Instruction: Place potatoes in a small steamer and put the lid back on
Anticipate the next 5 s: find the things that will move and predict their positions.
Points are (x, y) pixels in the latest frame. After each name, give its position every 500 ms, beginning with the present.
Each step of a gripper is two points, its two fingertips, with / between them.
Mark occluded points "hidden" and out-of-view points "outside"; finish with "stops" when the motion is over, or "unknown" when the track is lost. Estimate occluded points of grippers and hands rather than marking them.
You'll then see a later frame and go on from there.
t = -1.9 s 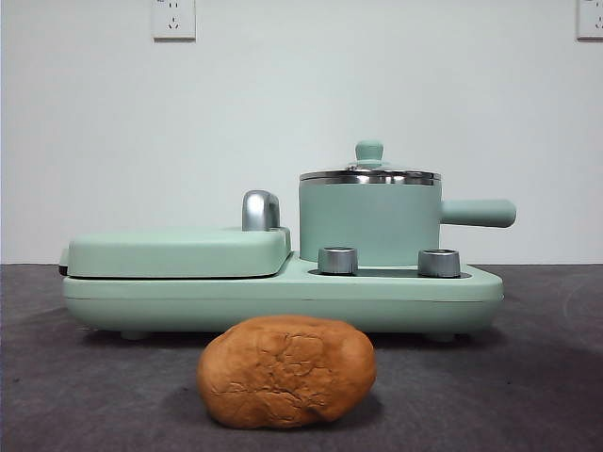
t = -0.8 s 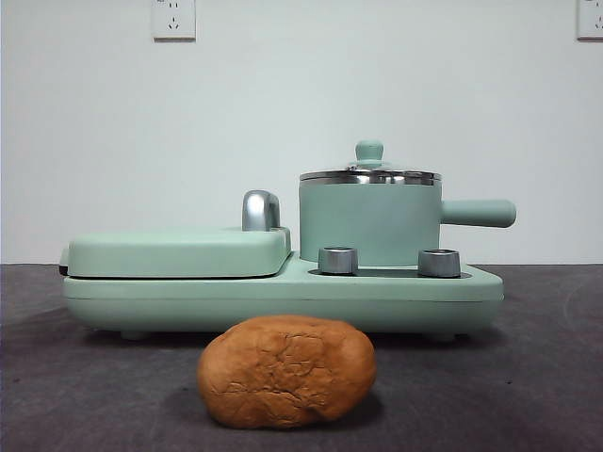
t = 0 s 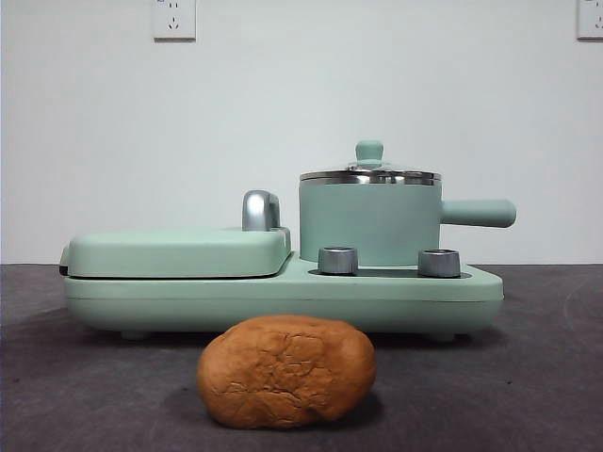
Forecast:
left gripper: outside outside (138, 21)/(160, 3) (212, 47)/(236, 29) (295, 68)/(321, 53) (342, 107)/(369, 97) (356, 150)/(383, 145) (359, 160)/(385, 155) (359, 156)/(387, 152) (361, 158)/(387, 153) (374, 159)/(388, 155)

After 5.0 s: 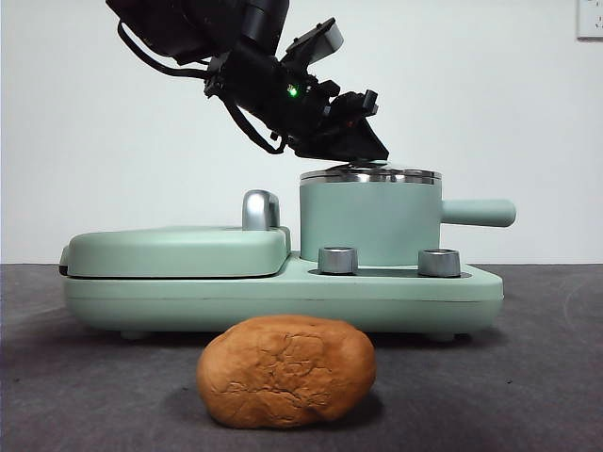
brown potato: (286, 372) (286, 372) (286, 372) (286, 372) (286, 372) (286, 372) (286, 372) (286, 372) (286, 372) (286, 374) (362, 211)
glass lid with green knob: (370, 166) (370, 165) (339, 116) (297, 69) (230, 57) (128, 63) (91, 48) stops
left gripper: (375, 159)/(388, 155) (375, 158)/(388, 154) (343, 103)/(357, 99) (302, 49)/(317, 45) (237, 34)/(250, 27) (142, 43)/(157, 31) (102, 28)/(118, 19) stops
right gripper: outside outside outside outside outside (543, 8)/(563, 23) (417, 97)/(439, 113) (308, 193)/(323, 204) (279, 318)/(295, 315) (282, 374)/(302, 362) (350, 203)/(383, 206)

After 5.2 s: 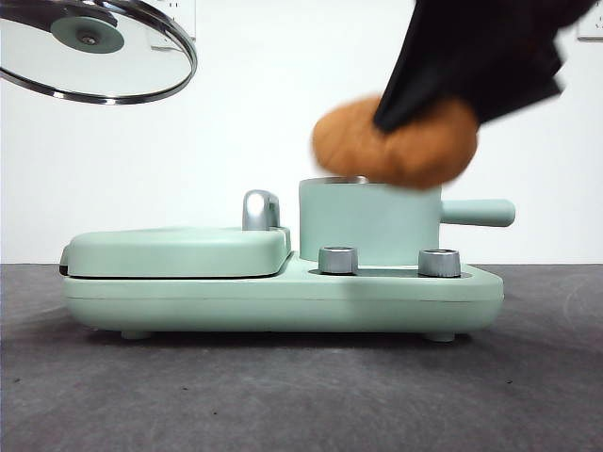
brown potato: (395, 141) (423, 51) (390, 103) (366, 160) hidden hidden hidden hidden hidden hidden hidden
glass lid with green knob: (88, 46) (88, 46) (88, 46) (89, 41) (89, 41) (89, 41) (91, 42) (108, 46) (164, 70) (252, 114) (318, 115)
left gripper: (98, 25)/(115, 17) (98, 25)/(115, 17) (98, 25)/(115, 17) (101, 22)/(118, 14) (101, 22)/(118, 14) (101, 22)/(118, 14) (103, 22)/(120, 14) (121, 25)/(137, 17) (177, 48)/(192, 39) (258, 89)/(272, 81) (324, 97)/(338, 92)
right gripper: (379, 127)/(416, 137) (406, 40)/(453, 54) (378, 97)/(412, 98) (354, 160)/(387, 159) (357, 204)/(389, 202) (360, 139)/(399, 142) (421, 84)/(464, 92) (514, 92)/(550, 101) (590, 67)/(601, 80) outside outside

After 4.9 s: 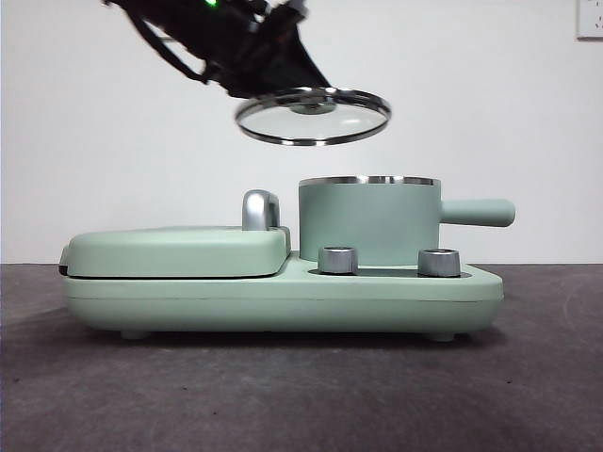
glass lid with green knob: (313, 113) (353, 130) (365, 150) (368, 158) (370, 167) stops
left gripper: (318, 95)/(333, 89) (359, 116)/(371, 112) (371, 139)/(383, 135) (373, 148)/(386, 145) (375, 159)/(387, 155) (365, 160)/(387, 155) (353, 154)/(384, 144) (294, 80)/(324, 60) (206, 60)/(236, 32) (97, 71)/(136, 33) (34, 66)/(64, 37)

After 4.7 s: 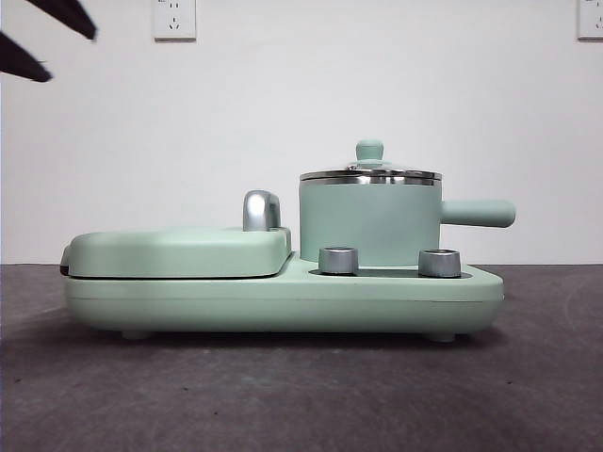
left gripper: (51, 78)/(95, 37) (24, 58)/(44, 37) (13, 50)/(20, 39) outside outside outside outside outside outside outside outside

